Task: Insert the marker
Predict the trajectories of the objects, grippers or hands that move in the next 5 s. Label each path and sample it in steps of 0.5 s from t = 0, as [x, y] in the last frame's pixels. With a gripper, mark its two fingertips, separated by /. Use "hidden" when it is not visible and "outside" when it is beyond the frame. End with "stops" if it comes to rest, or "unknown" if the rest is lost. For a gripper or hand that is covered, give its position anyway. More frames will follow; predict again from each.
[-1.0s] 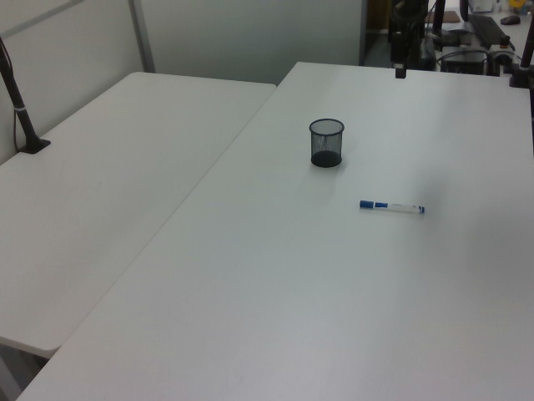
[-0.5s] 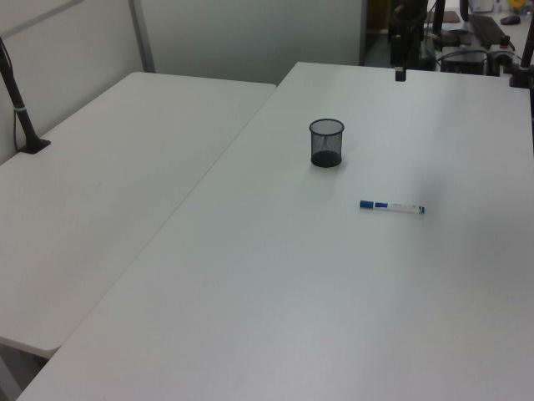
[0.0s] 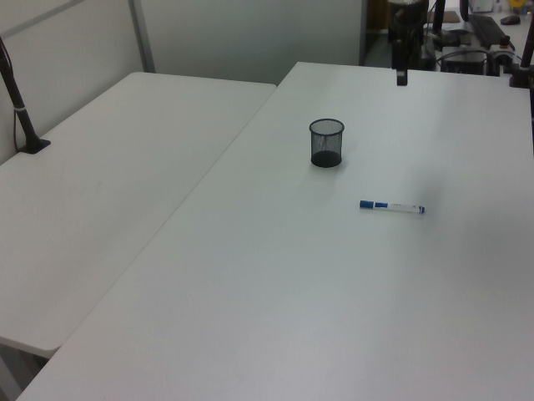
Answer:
blue and white marker: [392, 207] [392, 207] [392, 207] [392, 207] [392, 207] [392, 209] [392, 211] [378, 191] [353, 142] [331, 93] [324, 91]
gripper: [414, 69]/[402, 85] [403, 114]/[397, 133] [383, 157]/[376, 177] [379, 186]/[373, 207] [381, 198]/[375, 216] [379, 205]/[374, 216] [377, 208]/[375, 214] [368, 199]/[366, 205] [339, 132]/[336, 136] [322, 79]/[317, 81] [315, 77]/[311, 79]

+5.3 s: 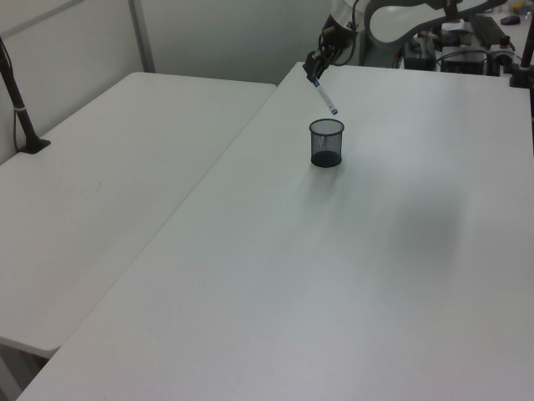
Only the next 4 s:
blue and white marker: [320, 89] [318, 99] [322, 115] [327, 128] [330, 136] stops
gripper: [314, 78]/[309, 81] [311, 89]/[307, 91] [316, 105]/[311, 108] [321, 118]/[317, 121] [324, 116]/[315, 123] [332, 104]/[316, 113] [364, 95]/[346, 106] [400, 73]/[381, 88] [403, 72]/[387, 87]

